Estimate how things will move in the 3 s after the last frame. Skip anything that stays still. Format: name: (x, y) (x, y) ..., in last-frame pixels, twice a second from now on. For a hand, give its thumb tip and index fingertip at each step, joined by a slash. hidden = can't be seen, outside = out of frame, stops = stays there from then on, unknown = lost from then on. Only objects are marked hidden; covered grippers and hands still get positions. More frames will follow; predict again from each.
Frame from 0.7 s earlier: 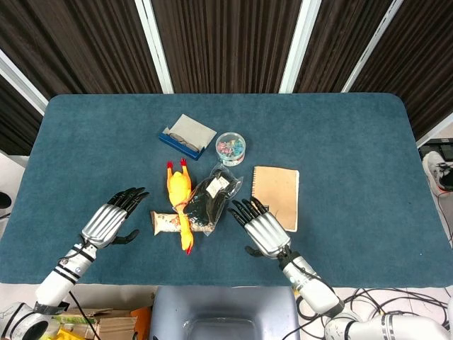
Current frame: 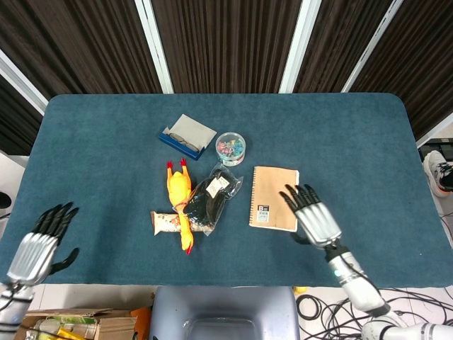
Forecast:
brown spiral notebook: (275, 198) (275, 198) (275, 198) (275, 197) (274, 195) (263, 194) (258, 194)
left hand: (77, 249)/(78, 208) (64, 266)/(64, 228) (64, 267)/(64, 228) (66, 267)/(67, 228) (67, 267)/(67, 228) (64, 268)/(63, 229) (58, 267)/(55, 228)
right hand: (292, 234)/(280, 192) (291, 236)/(284, 196) (280, 232)/(273, 193) (281, 229)/(276, 191) (279, 218)/(273, 180) (245, 206)/(235, 168) (223, 205)/(210, 168)

